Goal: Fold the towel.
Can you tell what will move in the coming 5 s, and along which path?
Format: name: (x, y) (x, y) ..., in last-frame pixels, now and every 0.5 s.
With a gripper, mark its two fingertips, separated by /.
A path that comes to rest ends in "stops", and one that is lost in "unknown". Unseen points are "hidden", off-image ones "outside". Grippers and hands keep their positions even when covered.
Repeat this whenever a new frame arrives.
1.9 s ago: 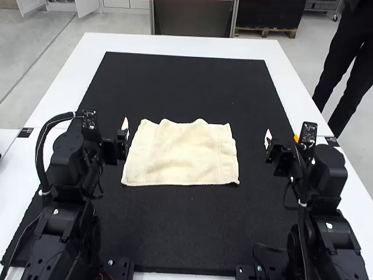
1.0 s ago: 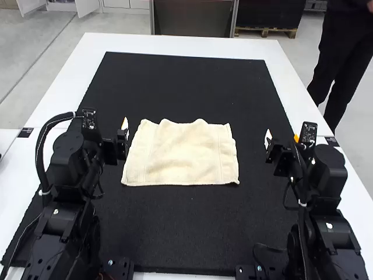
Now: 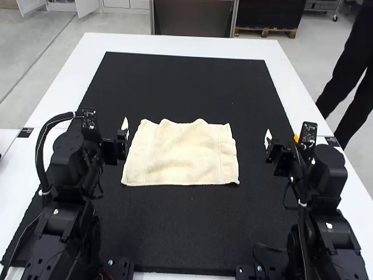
robot's left gripper: (97, 119)/(126, 120) (97, 119)/(126, 120) (85, 84)/(118, 88) (85, 24)/(119, 27) (92, 61)/(121, 60) (94, 89)/(121, 88) (110, 111)/(134, 111) (118, 113)/(140, 113) (122, 117)/(143, 117) (127, 118)/(146, 119) (131, 121)/(149, 123)
robot's right gripper: (270, 131)/(297, 132) (270, 130)/(297, 131) (280, 106)/(313, 104) (288, 49)/(320, 50) (291, 89)/(317, 94) (287, 96)/(312, 95) (250, 106)/(272, 105) (236, 114)/(255, 115) (227, 118)/(245, 119) (223, 122)/(240, 123) (221, 124)/(237, 125)

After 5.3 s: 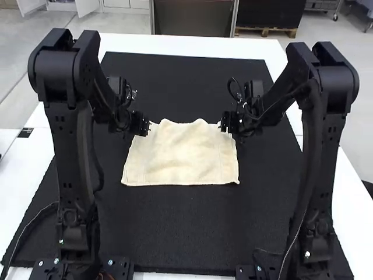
cream towel: (181, 154) (181, 154) (181, 154) (181, 152) (181, 150) (181, 148) (181, 148) (181, 148) (181, 149) (181, 156) (180, 163)
robot's left gripper: (133, 123)/(151, 125) (134, 127)/(149, 128) (144, 126)/(144, 126) (144, 128)/(144, 128) (137, 116)/(137, 116) (137, 115)/(137, 115) (133, 112)/(133, 112) (131, 112)/(131, 112) (130, 120)/(130, 120) (129, 138)/(129, 138) (124, 142)/(124, 142)
robot's right gripper: (219, 124)/(235, 124) (220, 124)/(234, 124) (228, 124)/(229, 124) (228, 123)/(228, 123) (227, 115)/(227, 115) (232, 109)/(232, 109) (236, 113)/(236, 113) (241, 108)/(241, 108) (243, 117)/(243, 117) (243, 134)/(243, 134) (242, 145)/(242, 145)

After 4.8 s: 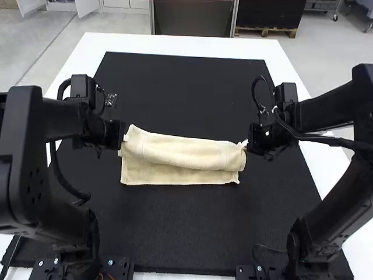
cream towel: (180, 160) (179, 167) (178, 169) (180, 169) (180, 169) (180, 169) (179, 169) (177, 169) (176, 169) (174, 167) (168, 167)
robot's left gripper: (127, 137)/(127, 137) (123, 152)/(123, 152) (121, 155)/(125, 156) (121, 154)/(127, 157) (108, 140)/(130, 148) (103, 137)/(126, 143) (103, 137)/(126, 142) (102, 133)/(126, 137) (101, 130)/(125, 131) (95, 131)/(120, 129) (91, 131)/(116, 129)
robot's right gripper: (243, 143)/(243, 143) (242, 151)/(242, 151) (243, 156)/(243, 156) (241, 154)/(248, 155) (237, 156)/(254, 158) (227, 164)/(244, 164) (226, 164)/(242, 164) (227, 164)/(234, 164) (229, 164)/(229, 164) (226, 150)/(226, 150) (199, 149)/(200, 149)

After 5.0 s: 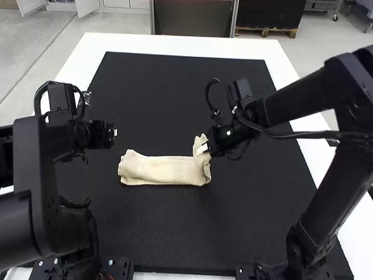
cream towel: (168, 167) (162, 167) (155, 167) (152, 166) (150, 165) (149, 165) (147, 166) stops
robot's left gripper: (91, 131)/(116, 129) (88, 127)/(114, 124) (88, 126)/(114, 123) (88, 124)/(114, 121) (88, 124)/(114, 120) (88, 124)/(113, 120) (88, 123)/(113, 120) (88, 123)/(113, 120) (88, 122)/(113, 119) stops
robot's right gripper: (199, 149)/(199, 149) (175, 149)/(175, 149) (159, 152)/(159, 152) (148, 150)/(148, 150) (141, 146)/(141, 146) (134, 154)/(134, 154) (128, 153)/(135, 148) (127, 153)/(135, 149) (143, 133)/(143, 133) (145, 147)/(145, 147) (144, 161)/(144, 161)

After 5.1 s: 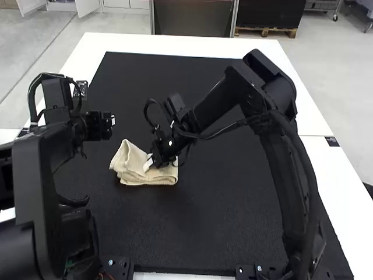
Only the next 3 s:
robot's left gripper: (87, 119)/(113, 116) (87, 118)/(113, 115) (84, 95)/(110, 91) (84, 42)/(112, 36) outside (69, 1)/(106, 4) (60, 21)/(101, 26)
robot's right gripper: (144, 165)/(144, 165) (145, 165)/(145, 165) (153, 111)/(153, 111) (209, 24)/(209, 24) outside outside (320, 24)/(340, 18)

